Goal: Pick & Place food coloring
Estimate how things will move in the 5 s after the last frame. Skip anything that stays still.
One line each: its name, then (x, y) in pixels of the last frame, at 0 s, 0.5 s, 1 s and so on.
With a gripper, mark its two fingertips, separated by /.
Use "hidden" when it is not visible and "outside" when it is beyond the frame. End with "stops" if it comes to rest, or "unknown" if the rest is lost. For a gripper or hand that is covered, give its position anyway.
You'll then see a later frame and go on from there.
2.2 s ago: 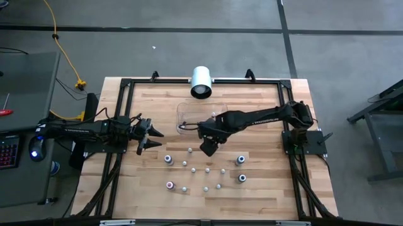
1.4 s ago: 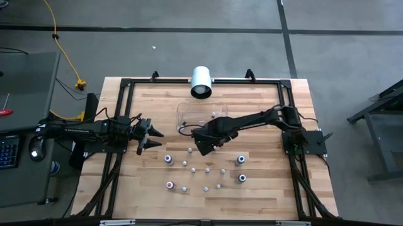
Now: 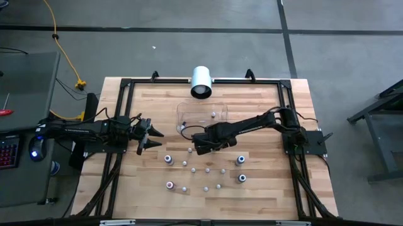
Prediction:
robot's right gripper: (210, 148)/(218, 146) (211, 148)/(217, 146) (212, 149)/(217, 147) (213, 151)/(215, 150) (211, 151)/(216, 149) (207, 148)/(214, 146) (208, 148)/(214, 146) (210, 148)/(213, 147) (211, 153)/(213, 152) (209, 151)/(212, 150) (203, 135)/(205, 133)

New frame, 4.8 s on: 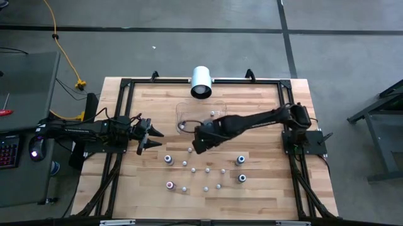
robot's right gripper: (207, 143)/(209, 142) (199, 124)/(202, 123) (201, 120)/(204, 119) (209, 126)/(212, 125) (210, 123)/(213, 122) (206, 121)/(208, 120) (202, 120)/(205, 119) (202, 120)/(205, 119) (201, 120)/(207, 118) (197, 117)/(203, 114) (195, 124)/(198, 118)

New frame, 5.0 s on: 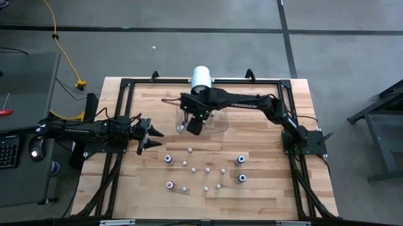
robot's right gripper: (195, 124)/(198, 118) (197, 146)/(197, 139) (202, 156)/(206, 150) (194, 158)/(200, 154) (191, 151)/(197, 147) (188, 151)/(196, 147) (185, 153)/(194, 149) (185, 150)/(194, 146) (187, 150)/(194, 146) (187, 151)/(192, 148) (188, 151)/(191, 149)

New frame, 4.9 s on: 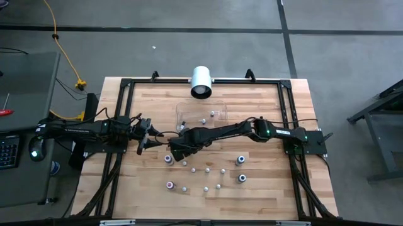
robot's right gripper: (188, 151)/(192, 149) (189, 151)/(191, 149) (189, 152)/(191, 151) (189, 151)/(191, 150) (193, 140)/(195, 139) (208, 119)/(210, 118) (213, 117)/(215, 117) (214, 122)/(216, 121) (212, 125)/(214, 124) (213, 123)/(214, 122) (213, 122)/(215, 120)

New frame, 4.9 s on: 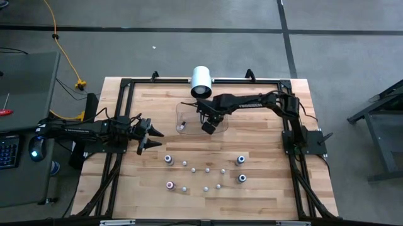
robot's right gripper: (213, 122)/(215, 120) (213, 124)/(215, 121) (213, 121)/(215, 118) (213, 125)/(215, 122) (216, 150)/(217, 146) (225, 169)/(224, 164) (225, 175)/(222, 170) (225, 178)/(224, 169) (223, 177)/(222, 169) (223, 176)/(222, 170) (223, 174)/(222, 171)

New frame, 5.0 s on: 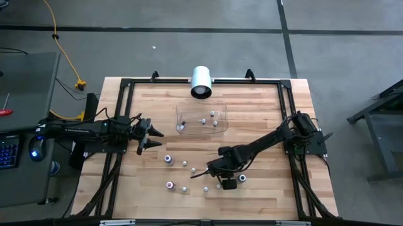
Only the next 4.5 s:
robot's right gripper: (223, 174)/(222, 171) (218, 165)/(218, 163) (208, 144)/(208, 142) (208, 121)/(209, 119) (208, 118)/(210, 116) (207, 121)/(209, 120) stops

